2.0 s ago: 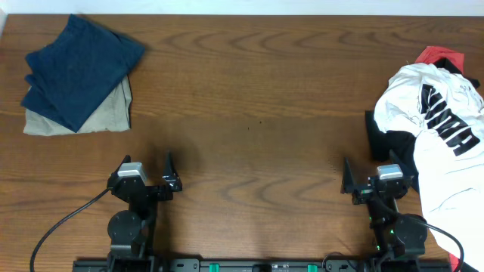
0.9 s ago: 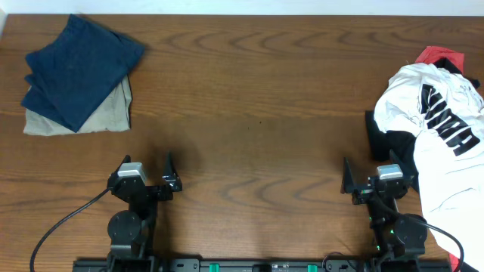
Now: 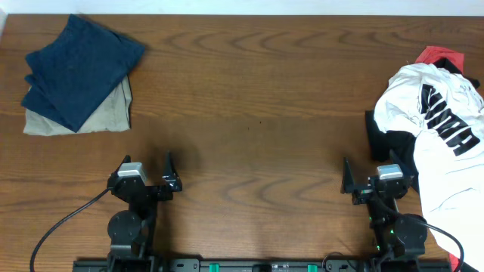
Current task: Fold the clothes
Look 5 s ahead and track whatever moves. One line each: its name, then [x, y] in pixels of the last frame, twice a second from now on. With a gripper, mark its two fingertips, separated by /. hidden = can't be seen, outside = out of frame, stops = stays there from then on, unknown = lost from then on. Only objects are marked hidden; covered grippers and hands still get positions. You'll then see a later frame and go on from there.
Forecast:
left gripper: [127, 155]/[169, 150] [129, 156]/[170, 152] [125, 162]/[169, 157] [120, 155]/[164, 148] [116, 149]/[160, 141] stops
right gripper: [346, 157]/[391, 150] [346, 156]/[391, 150] [353, 153]/[398, 150] [363, 129]/[406, 129] [373, 112]/[413, 114] [384, 118]/[417, 122] [414, 53]/[423, 54] [373, 89]/[408, 92] [386, 102]/[410, 105] [399, 96]/[408, 98] [404, 93]/[430, 98]

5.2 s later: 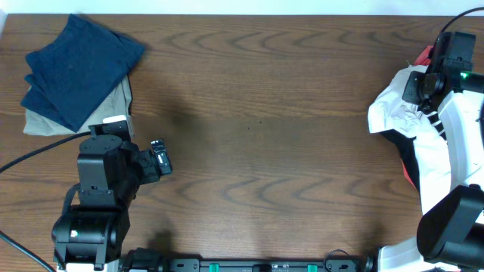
white printed T-shirt: [443, 147] [443, 147] [444, 146] [419, 137] [360, 147] [307, 160] stops
left gripper: [116, 150]/[160, 143] [116, 150]/[160, 143] [116, 150]/[160, 143] [116, 150]/[160, 143] [116, 150]/[161, 142] [117, 146]/[162, 138] [129, 136]/[172, 127] [149, 135]/[190, 126] [165, 138]/[203, 133] [175, 141]/[213, 139] [175, 141]/[213, 139]
right gripper: [406, 92]/[439, 98] [387, 112]/[419, 118] [406, 95]/[417, 97] [359, 35]/[364, 37] [315, 73]/[332, 67] [297, 120]/[329, 107] [354, 114]/[389, 113] [390, 138]/[417, 143] [424, 158]/[440, 165] [437, 153]/[457, 160] [401, 122]/[422, 127]

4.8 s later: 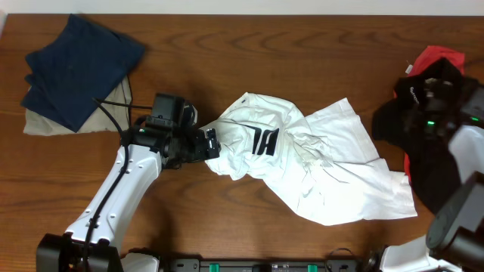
white printed T-shirt: [307, 160] [307, 160] [307, 160] [307, 160] [305, 159] [298, 156] stops
black shirt: [442, 141] [442, 141] [464, 144] stops
red garment: [443, 144] [443, 144] [461, 148] stops
left gripper: [175, 141]/[213, 139] [175, 141]/[213, 140] [175, 141]/[213, 140] [180, 141]/[216, 139] [188, 134]/[196, 135] [160, 107]/[168, 109] [163, 124]/[188, 125] [223, 131]/[255, 139] [264, 140]/[295, 153] [283, 149]/[312, 167] [289, 148]/[315, 166]
right gripper: [410, 121]/[439, 127] [389, 123]/[398, 126] [451, 133]/[457, 136] [365, 111]/[398, 119] [334, 126]/[371, 129] [334, 130]/[371, 131] [334, 130]/[371, 131] [334, 131]/[371, 133] [341, 139]/[379, 140] [355, 139]/[393, 142] [358, 139]/[396, 142]

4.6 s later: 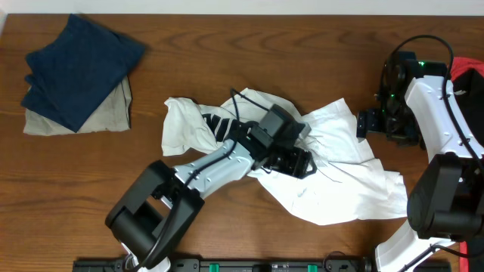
white printed T-shirt: [295, 156] [295, 156] [295, 156] [295, 156] [293, 152] [285, 148] [256, 153] [256, 153] [259, 144] [263, 132] [261, 134]
left gripper: [286, 151]/[315, 169] [290, 147]/[315, 165] [295, 148]/[314, 163] [303, 156]/[311, 163] [283, 148]/[287, 151] [238, 138]/[243, 140] [175, 164]/[179, 166] stops
right gripper: [358, 138]/[396, 142] [358, 139]/[396, 143] [358, 140]/[396, 143] [358, 141]/[396, 143] [357, 142]/[395, 144] [353, 143]/[391, 146] [336, 150]/[374, 157] [306, 153]/[341, 155] [330, 125]/[335, 127] [361, 90]/[377, 93] [349, 115]/[383, 118]

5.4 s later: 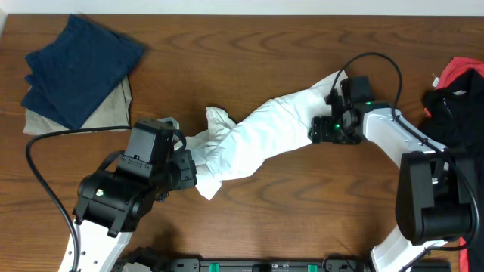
white printed T-shirt: [261, 134] [262, 135] [266, 139] [269, 141] [268, 141] [271, 151] [273, 147] [272, 147] [272, 147] [273, 148] [287, 151]
left gripper: [180, 162]/[184, 165] [180, 162]/[184, 165] [180, 161]/[184, 164] [180, 161]/[184, 163] [180, 161]/[184, 163] [180, 161]/[184, 163] [180, 161]/[184, 163] [180, 161]/[184, 163] [180, 161]/[184, 163] [180, 161]/[184, 163] [190, 162]/[204, 169]
right gripper: [312, 136]/[345, 137] [324, 128]/[333, 129] [336, 126]/[359, 129] [339, 129]/[365, 133] [330, 139]/[339, 141] [350, 147]/[361, 151] [352, 115]/[385, 120] [338, 151]/[366, 154] [340, 156]/[347, 157] [340, 164]/[346, 165] [373, 163]/[378, 164]

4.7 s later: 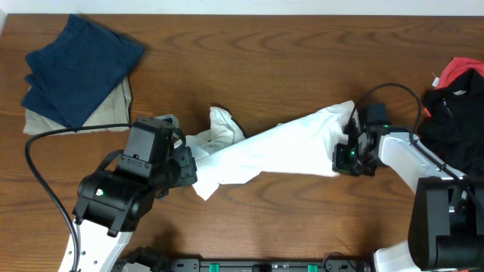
white printed T-shirt: [274, 149] [296, 153] [315, 156] [315, 156] [315, 156] [307, 156] [302, 156] [302, 157] [303, 157] [303, 157] [292, 149]
left gripper: [180, 161]/[184, 163] [196, 163]/[218, 172] [213, 160]/[248, 175] [227, 139]/[259, 152] [232, 134]/[253, 144] [213, 140]/[218, 142] [199, 143]/[220, 150] [211, 148]/[236, 157] [229, 153]/[240, 158] [233, 153]/[238, 156] [194, 122]/[199, 124]
right gripper: [340, 167]/[346, 168] [395, 160]/[400, 162] [439, 154]/[443, 156] [437, 153]/[441, 156] [436, 153]/[440, 155] [434, 153]/[438, 155] [434, 153]/[438, 155] [434, 153]/[438, 155] [433, 154]/[437, 156] [433, 154]/[437, 156] [433, 142]/[437, 144]

